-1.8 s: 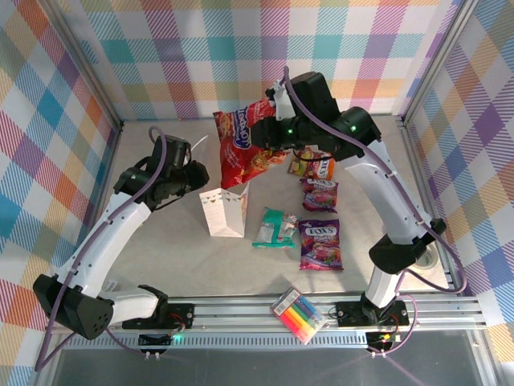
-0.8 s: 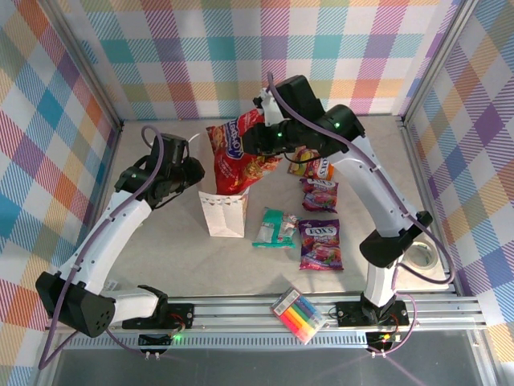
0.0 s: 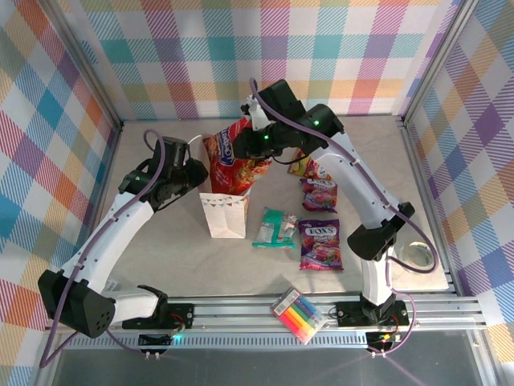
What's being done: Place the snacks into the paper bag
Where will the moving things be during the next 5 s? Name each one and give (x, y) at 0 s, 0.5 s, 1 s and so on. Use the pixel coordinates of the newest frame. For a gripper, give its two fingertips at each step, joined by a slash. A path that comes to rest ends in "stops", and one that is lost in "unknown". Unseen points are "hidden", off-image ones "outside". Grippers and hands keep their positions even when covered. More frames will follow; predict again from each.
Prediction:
red snack bag: (235, 158) (231, 164) (231, 165) (230, 167) (230, 170) (229, 172) (229, 175) (229, 180) stops
robot's right gripper: (234, 153)/(239, 153) (227, 160)/(231, 160) (225, 161)/(230, 161) (223, 167)/(227, 167) (224, 171)/(228, 170) (223, 172)/(228, 171) (221, 177)/(225, 176) (215, 173)/(220, 172) (214, 170)/(220, 168) (226, 158)/(236, 154) (264, 170)/(280, 166)

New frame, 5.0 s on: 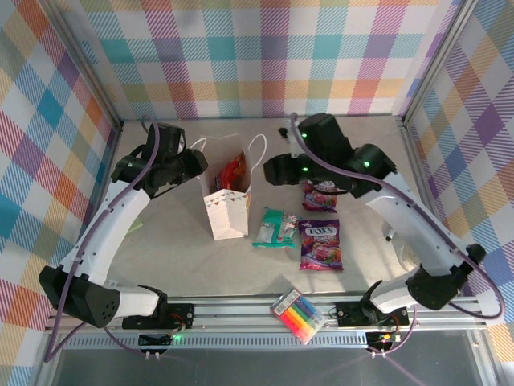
robot's right gripper: (265, 170)/(281, 166) (289, 180)/(306, 179) (292, 183)/(313, 187) (308, 185)/(330, 194) (319, 187)/(339, 200) (321, 189)/(341, 203) (320, 192)/(339, 206) (317, 194)/(335, 208) (316, 193)/(332, 206) (316, 193)/(326, 200) (320, 195)/(327, 199)

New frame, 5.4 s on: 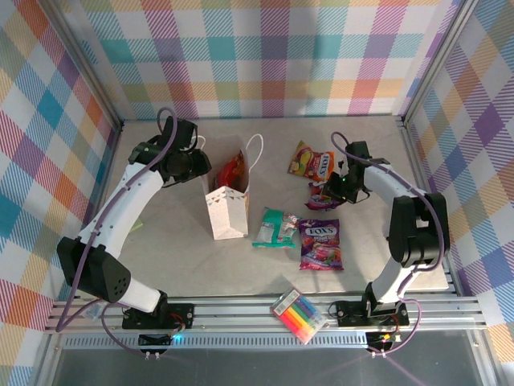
purple Fox's candy bag: (324, 196) (324, 188) (324, 180) (322, 168) (318, 152) (310, 135) (289, 128) (259, 130) (235, 133) (226, 141) (220, 147)
robot's left gripper: (195, 170)/(204, 167) (194, 169)/(203, 165) (195, 167)/(204, 163) (191, 162)/(200, 158) (185, 153)/(191, 150) (183, 154)/(184, 153) (179, 162)/(180, 162) (176, 166)/(177, 165) stops
robot's right gripper: (324, 195)/(328, 197) (325, 193)/(328, 194) (327, 181)/(331, 182) (324, 171)/(327, 171) (321, 155)/(325, 155) (314, 135)/(318, 135) (296, 127)/(300, 126) (261, 132)/(264, 131) (239, 138)/(242, 137) (226, 143)/(229, 142) (221, 150)/(224, 150)

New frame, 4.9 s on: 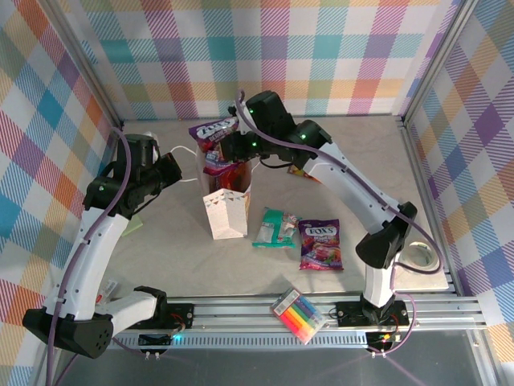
purple Fox's candy bag: (220, 146) (218, 150) (218, 154) (218, 157) (220, 161) (221, 164) (222, 166) (222, 167) stops
robot's right gripper: (222, 149)/(225, 148) (220, 152)/(223, 152) (217, 158)/(221, 157) (217, 161)/(222, 160) (216, 163)/(225, 162) (218, 169)/(235, 165) (223, 155)/(242, 151) (216, 154)/(230, 151) (215, 162)/(229, 158) (227, 144)/(244, 139) (252, 153)/(278, 148)

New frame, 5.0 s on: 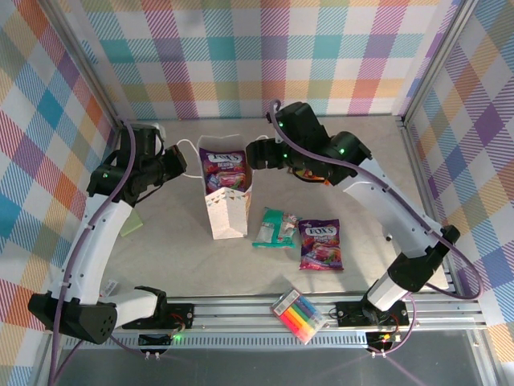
white paper bag: (226, 187) (226, 187) (226, 179) (218, 183) (215, 189) stops
purple Fox's candy bag: (223, 171) (224, 171) (223, 169) (216, 176) (214, 185) stops
robot's left gripper: (181, 161)/(181, 161) (184, 162)/(184, 162) (188, 137)/(188, 137) (184, 143)/(185, 143) (180, 155)/(180, 155) (176, 155)/(177, 154) (177, 157)/(177, 156) (178, 161)/(180, 160) (175, 168)/(180, 165) stops
robot's right gripper: (252, 153)/(278, 148) (255, 149)/(257, 149) (245, 126)/(245, 126) (246, 141)/(247, 141) (247, 151)/(256, 150) (270, 157)/(293, 156) (299, 182)/(325, 188) (315, 205)/(342, 217) (328, 222)/(352, 239) (326, 230)/(348, 248) (322, 235)/(344, 253)

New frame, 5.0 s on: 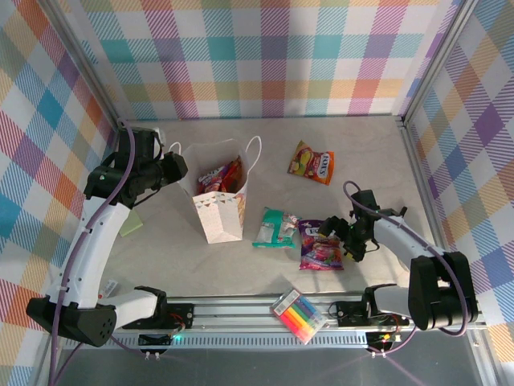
purple Fox's candy bag: (320, 244) (320, 244) (320, 244) (320, 244) (323, 246) (323, 242) (322, 237) (324, 222) (328, 205) (331, 184) (333, 165)
robot's right gripper: (322, 235)/(344, 253) (321, 235)/(343, 253) (320, 234)/(342, 252) (318, 238)/(340, 254) (322, 242)/(339, 254) (323, 243)/(333, 249) (325, 235)/(330, 238) (327, 222)/(331, 224) (331, 203)/(335, 205) (335, 184)/(340, 186) (337, 160)/(341, 162)

